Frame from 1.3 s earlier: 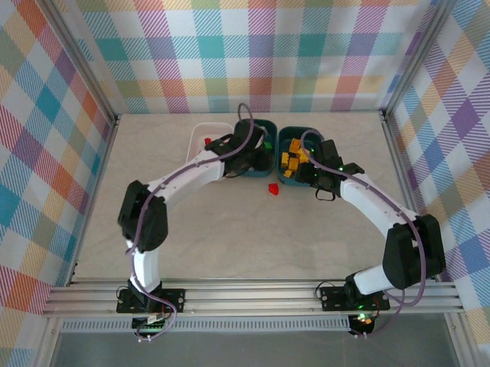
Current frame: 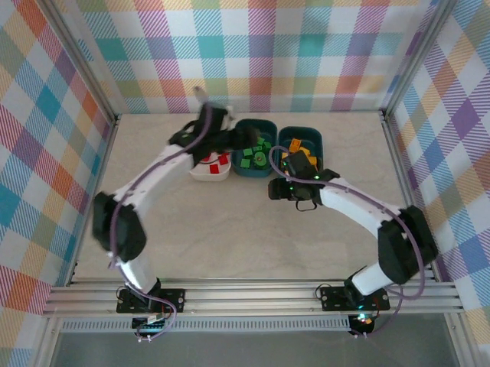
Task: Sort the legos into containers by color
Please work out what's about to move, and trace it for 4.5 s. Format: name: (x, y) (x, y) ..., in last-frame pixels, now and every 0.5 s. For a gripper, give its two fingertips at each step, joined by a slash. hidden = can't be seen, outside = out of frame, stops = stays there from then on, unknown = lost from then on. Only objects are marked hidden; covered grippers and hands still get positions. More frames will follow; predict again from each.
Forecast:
robot's left gripper: (237, 142)/(256, 138) (190, 200)/(209, 191) (188, 203)/(208, 194) (175, 209)/(196, 196) (170, 222)/(190, 207) (161, 201)/(183, 184) (150, 192)/(177, 184) (146, 194)/(173, 191) (156, 184)/(181, 182) (157, 184)/(182, 182)
robot's right gripper: (274, 191)/(293, 190) (266, 190)/(282, 190) (266, 190)/(275, 190) (243, 175)/(251, 174) (213, 157)/(227, 155) (226, 158)/(251, 150) (296, 184)/(324, 180) (312, 187)/(338, 181) (328, 172)/(354, 173) (327, 173)/(353, 175)

